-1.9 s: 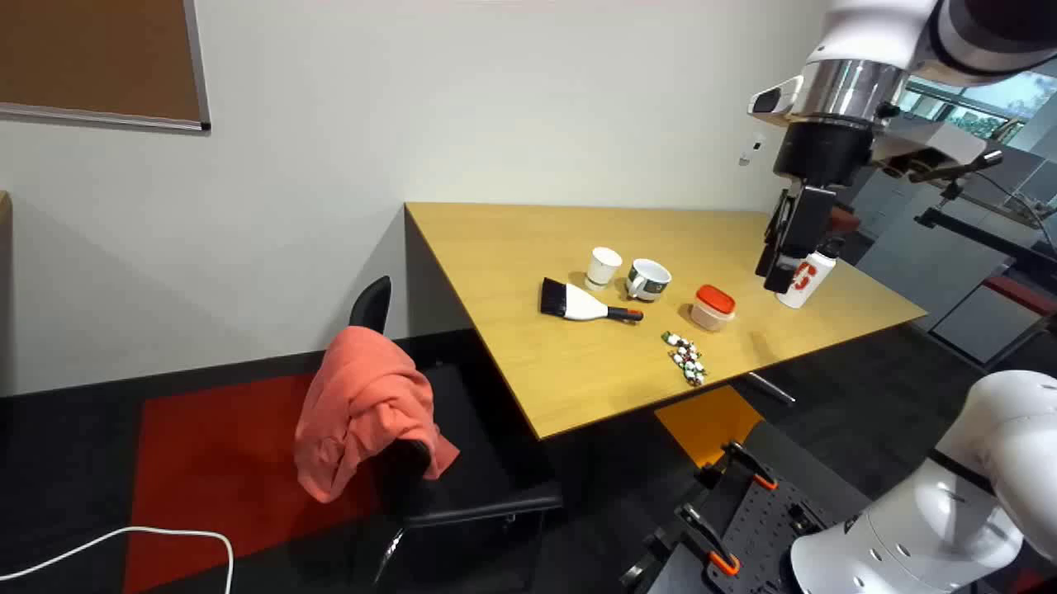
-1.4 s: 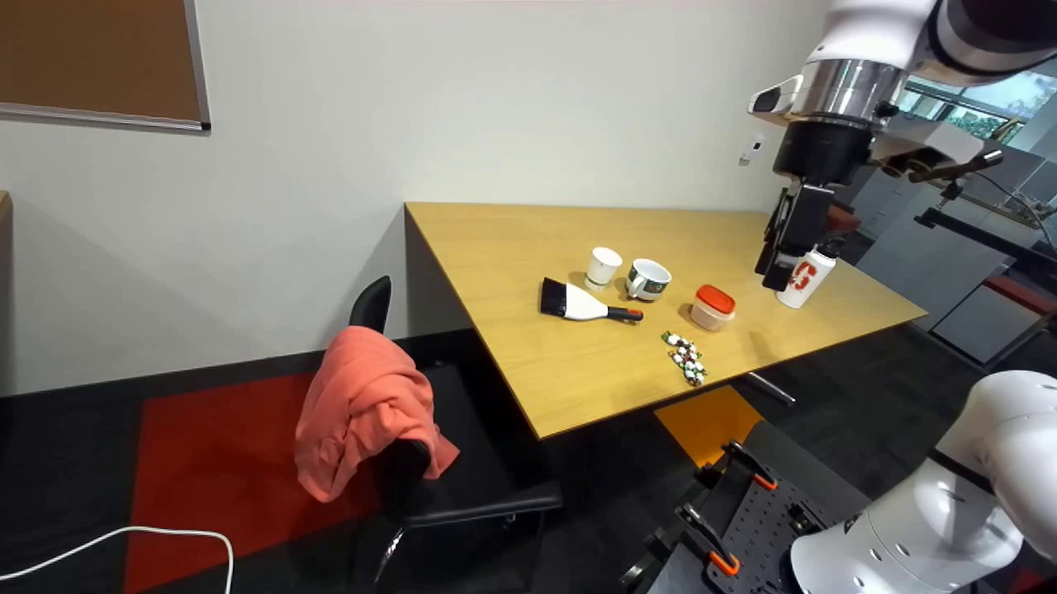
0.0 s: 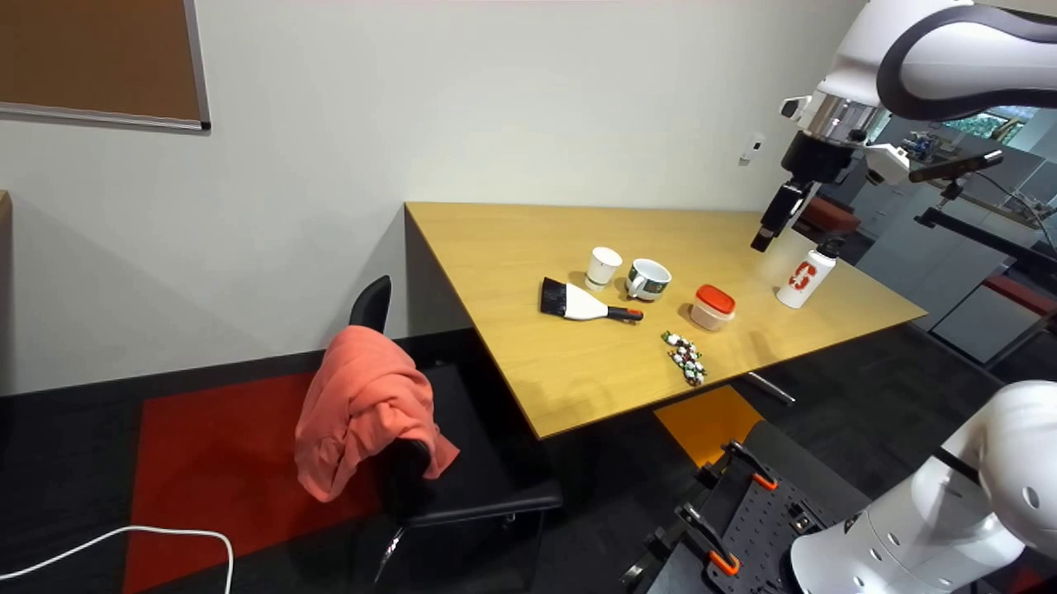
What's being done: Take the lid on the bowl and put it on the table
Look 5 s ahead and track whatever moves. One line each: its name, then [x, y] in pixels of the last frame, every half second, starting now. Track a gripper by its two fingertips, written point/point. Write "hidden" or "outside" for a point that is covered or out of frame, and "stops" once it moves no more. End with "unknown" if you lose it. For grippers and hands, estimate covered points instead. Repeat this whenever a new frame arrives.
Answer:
gripper: [768, 234]/[756, 248] [756, 235]/[741, 245] [761, 262]/[744, 271] [767, 267]/[750, 278] [763, 258]/[746, 271] [757, 268]/[745, 283] [759, 271]/[750, 287] [753, 275]/[741, 289] [737, 285]/[723, 295] [731, 290]/[720, 297] [721, 294]/[713, 300]

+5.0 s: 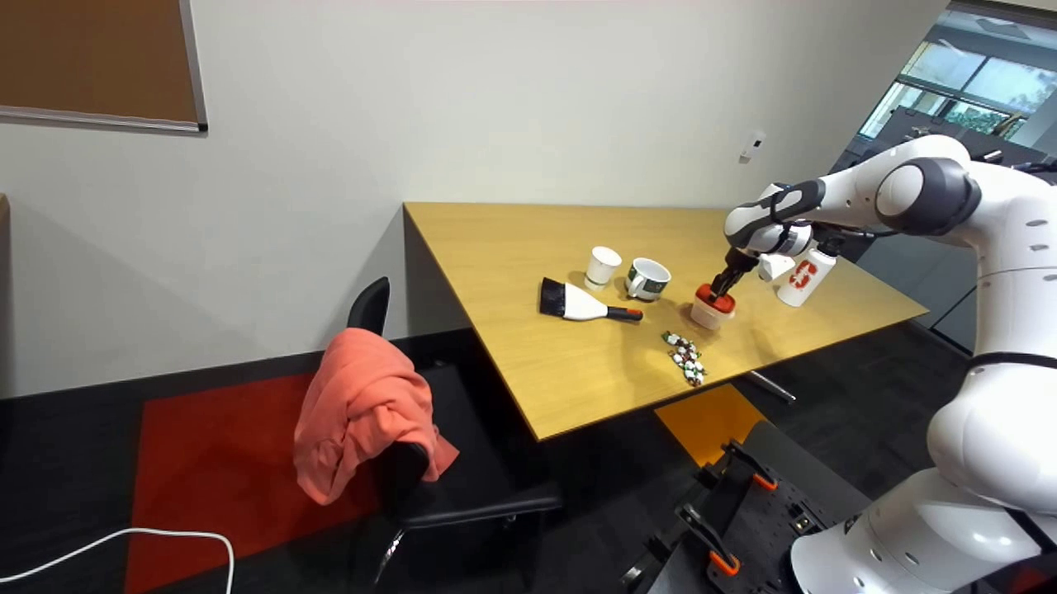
red plastic lid: [715, 299] [715, 299] [715, 299] [715, 299] [717, 297] [717, 280] [698, 264] [665, 254] [638, 248] [621, 248] [597, 258]
gripper: [721, 294]/[713, 300] [715, 294]/[710, 298] [711, 299]/[706, 303] [707, 302]/[706, 302] [709, 299]/[708, 300] [715, 282]/[715, 283] [696, 271]/[696, 272] [662, 262]/[662, 264] [646, 259]/[647, 261] [643, 261]/[644, 263] [593, 262]/[594, 264]

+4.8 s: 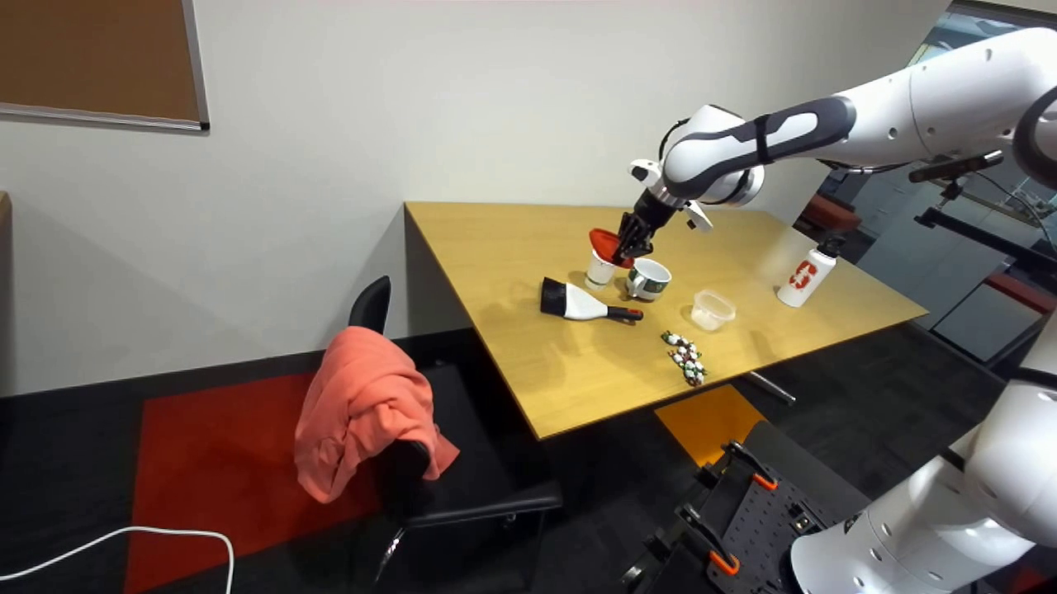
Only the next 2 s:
red plastic lid: [611, 248] [576, 274] [540, 300] [531, 317] [529, 334]
gripper: [615, 260]/[616, 262] [570, 278]/[571, 280] [549, 312]/[551, 314] [541, 329]/[542, 331] [533, 322]/[545, 334]

